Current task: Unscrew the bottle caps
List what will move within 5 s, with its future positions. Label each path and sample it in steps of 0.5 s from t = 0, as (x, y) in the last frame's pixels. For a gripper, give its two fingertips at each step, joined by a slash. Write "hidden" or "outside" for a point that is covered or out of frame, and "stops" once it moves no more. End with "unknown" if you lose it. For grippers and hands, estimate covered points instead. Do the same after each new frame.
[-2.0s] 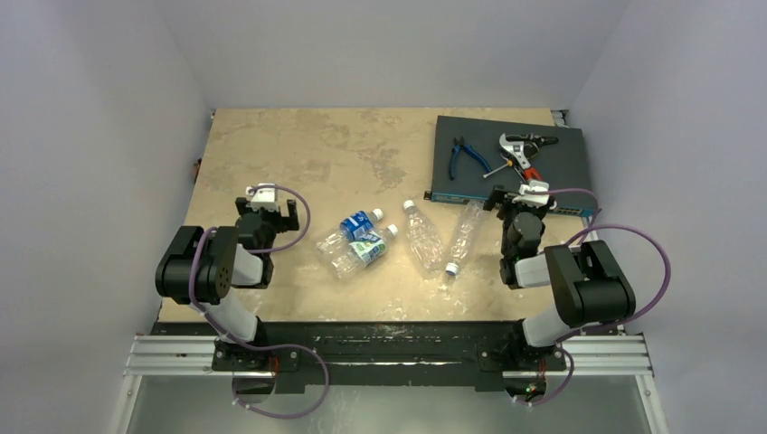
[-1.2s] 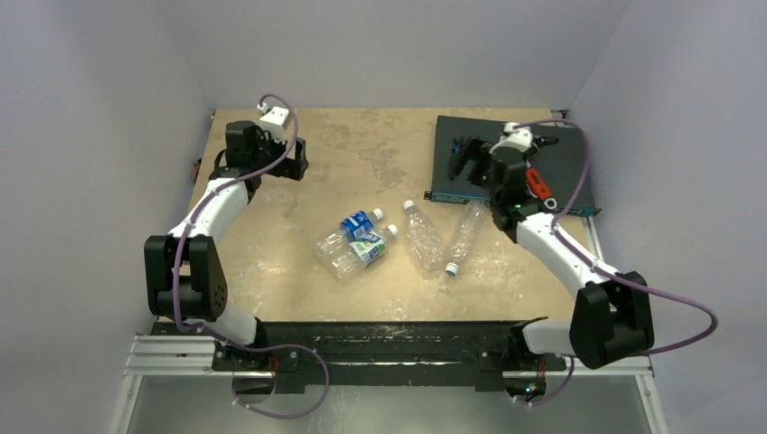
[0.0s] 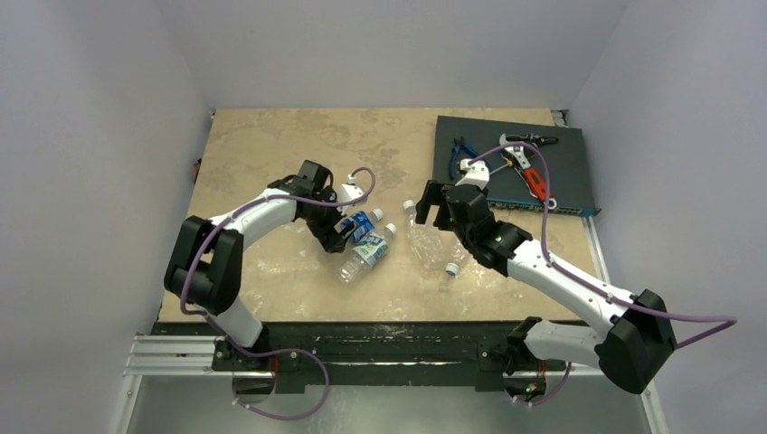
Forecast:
clear bottle with blue label: (350, 231) (351, 224) (359, 179) (360, 171) (358, 184) (353, 207) (350, 204) (349, 197) (344, 191) stops
robot's left gripper: (326, 226)/(342, 250) (329, 228)/(335, 239) (344, 176)/(352, 190) (349, 181)/(357, 194) (350, 179)/(367, 208) (360, 199)/(367, 229) (362, 210)/(367, 238) (363, 210)/(366, 223) (353, 196)/(359, 213) (351, 190)/(358, 207) (351, 190)/(359, 207)
robot's right gripper: (418, 205)/(452, 209) (418, 203)/(452, 209) (388, 148)/(419, 158) (374, 143)/(397, 150) (363, 157)/(372, 158) (365, 175)/(375, 173) (360, 169)/(371, 166) (354, 166)/(383, 161) (353, 143)/(383, 143) (352, 150)/(368, 150) (355, 147)/(372, 146)

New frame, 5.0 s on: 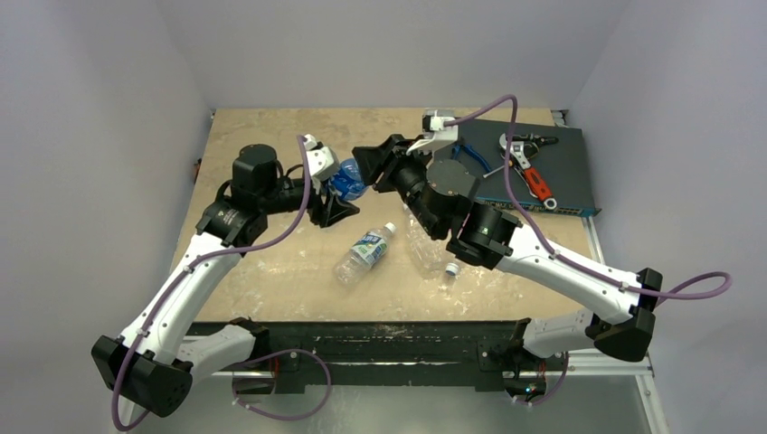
clear bottle with blue label: (344, 187) (345, 189) (346, 199) (343, 192) (337, 175) (336, 174) (340, 186) (345, 201) (340, 185) (333, 169) (332, 167)
robot's left gripper: (351, 190)/(359, 207) (356, 195)/(362, 211) (366, 212)/(363, 229) (359, 189)/(363, 207) (341, 176)/(351, 192) (340, 176)/(350, 193) (356, 197)/(359, 215) (363, 216)/(358, 234) (352, 179)/(359, 197) (338, 170)/(350, 186) (338, 172)/(349, 188)
robot's right gripper: (356, 147)/(371, 146) (355, 147)/(367, 146) (350, 166)/(357, 154) (351, 159)/(382, 138) (341, 134)/(367, 128) (343, 132)/(354, 130) (348, 147)/(357, 140) (349, 169)/(352, 156) (348, 132)/(379, 113) (339, 130)/(361, 124) (340, 123)/(353, 120)

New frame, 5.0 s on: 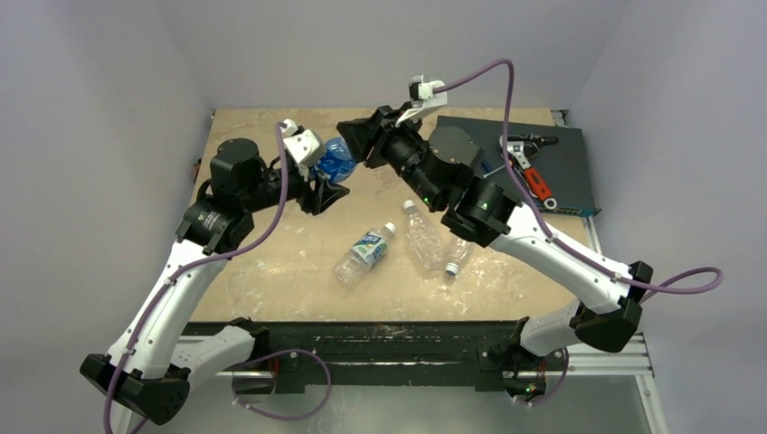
clear bottle with blue label: (332, 167) (332, 167) (337, 182) (342, 194) (339, 180) (335, 171) (336, 176) (339, 186) (342, 197) (337, 181) (330, 168)
robot's left gripper: (338, 171)/(349, 188) (338, 171)/(349, 187) (350, 186)/(357, 204) (362, 214)/(358, 233) (350, 177)/(358, 196) (339, 169)/(350, 186) (339, 171)/(350, 188) (362, 201)/(361, 219) (364, 212)/(357, 230) (353, 183)/(357, 204) (337, 165)/(347, 184)
robot's right gripper: (339, 123)/(353, 120) (337, 124)/(350, 122) (339, 137)/(349, 130) (344, 169)/(346, 155) (339, 128)/(374, 107) (330, 124)/(357, 118) (336, 122)/(349, 119) (341, 144)/(347, 132) (344, 156)/(346, 140) (351, 148)/(376, 117) (327, 123)/(355, 108)

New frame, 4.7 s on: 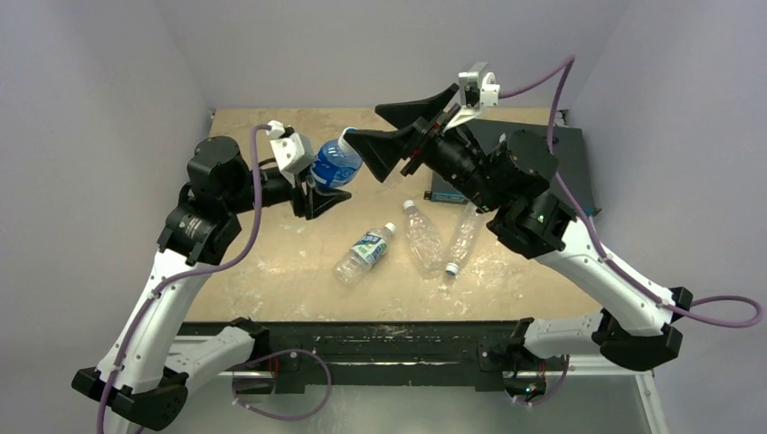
clear bottle with blue label: (332, 173) (327, 164) (330, 164) (335, 174) (337, 175) (338, 175) (337, 175) (338, 174) (342, 191) (342, 206) (340, 186)
robot's left gripper: (342, 171)/(351, 191) (335, 163)/(346, 181) (336, 164)/(347, 183) (343, 172)/(352, 191) (362, 201)/(359, 222) (359, 184)/(360, 204) (352, 168)/(361, 206) (352, 163)/(358, 182) (362, 175)/(362, 196) (364, 204)/(354, 226) (357, 165)/(362, 187)
robot's right gripper: (346, 131)/(375, 107) (325, 128)/(346, 118) (334, 120)/(347, 115) (338, 130)/(350, 122) (344, 152)/(349, 136) (344, 152)/(364, 119) (347, 131)/(354, 124) (345, 134)/(353, 126) (349, 145)/(356, 135) (352, 181)/(352, 166) (341, 148)/(370, 113)

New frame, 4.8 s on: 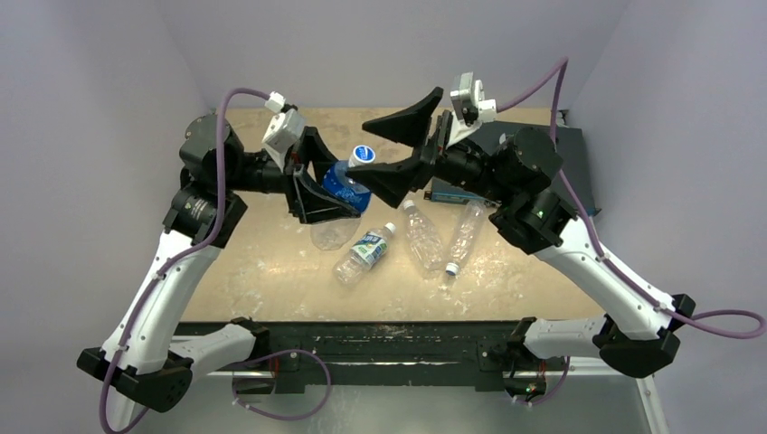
clear bottle with blue label: (344, 197) (335, 174) (330, 159) (334, 167) (343, 188) (340, 184) (334, 167) (331, 163) (336, 174) (343, 198) (340, 198)
robot's left gripper: (365, 186)/(361, 209) (341, 151)/(353, 171) (337, 147)/(350, 167) (341, 152)/(353, 171) (361, 181)/(362, 204) (362, 180)/(364, 202) (340, 152)/(353, 171) (337, 151)/(351, 170) (348, 165)/(357, 185) (361, 192)/(360, 215) (361, 187)/(362, 210)
robot's right gripper: (347, 169)/(363, 126) (330, 115)/(369, 100) (334, 118)/(353, 113) (336, 122)/(349, 117) (345, 155)/(350, 142) (341, 157)/(364, 118) (329, 118)/(366, 102) (337, 118)/(348, 114) (340, 132)/(350, 125) (342, 162)/(345, 150) (342, 151)/(365, 114)

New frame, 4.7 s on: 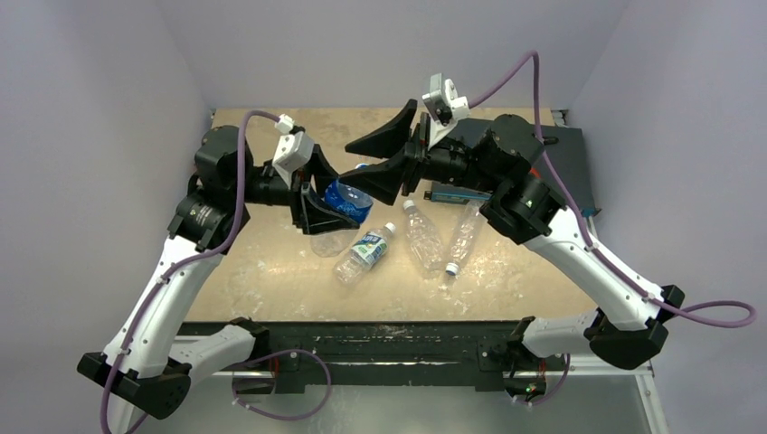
clear bottle with blue label: (344, 207) (337, 188) (330, 169) (326, 157) (326, 157) (331, 166) (337, 175) (342, 184) (344, 185) (339, 175) (330, 161)
robot's left gripper: (363, 199)/(360, 221) (350, 166)/(358, 187) (332, 147)/(347, 165) (331, 147)/(345, 165) (330, 147)/(345, 164) (330, 147)/(345, 164) (336, 152)/(349, 170) (355, 170)/(361, 192) (367, 195)/(364, 216) (350, 162)/(359, 183) (337, 148)/(351, 168)
robot's right gripper: (341, 174)/(347, 146) (348, 115)/(380, 90) (325, 120)/(357, 108) (330, 116)/(356, 107) (332, 117)/(345, 112) (327, 123)/(343, 117) (335, 126)/(346, 120) (344, 150)/(348, 137) (361, 174)/(358, 148) (355, 135)/(375, 103) (324, 116)/(357, 101)

